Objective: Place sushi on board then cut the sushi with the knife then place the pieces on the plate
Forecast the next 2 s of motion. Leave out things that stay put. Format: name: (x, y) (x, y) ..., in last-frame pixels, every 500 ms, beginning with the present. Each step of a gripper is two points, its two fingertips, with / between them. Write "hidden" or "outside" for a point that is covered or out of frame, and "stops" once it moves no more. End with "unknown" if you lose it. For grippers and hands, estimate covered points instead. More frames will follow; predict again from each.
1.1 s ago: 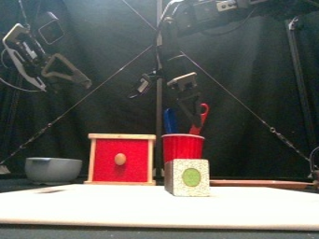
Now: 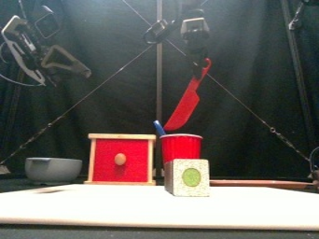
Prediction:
red plastic knife: (187, 100) (185, 82) (183, 63) (181, 74) (180, 84)
left gripper: (90, 75)/(87, 77) (94, 58)/(91, 61) (98, 41)/(95, 44) (109, 45)/(109, 56) (124, 62)/(127, 84)
right gripper: (197, 79)/(201, 76) (204, 65)/(207, 63) (210, 52)/(213, 49) (216, 69)/(218, 65) (217, 79)/(219, 75)

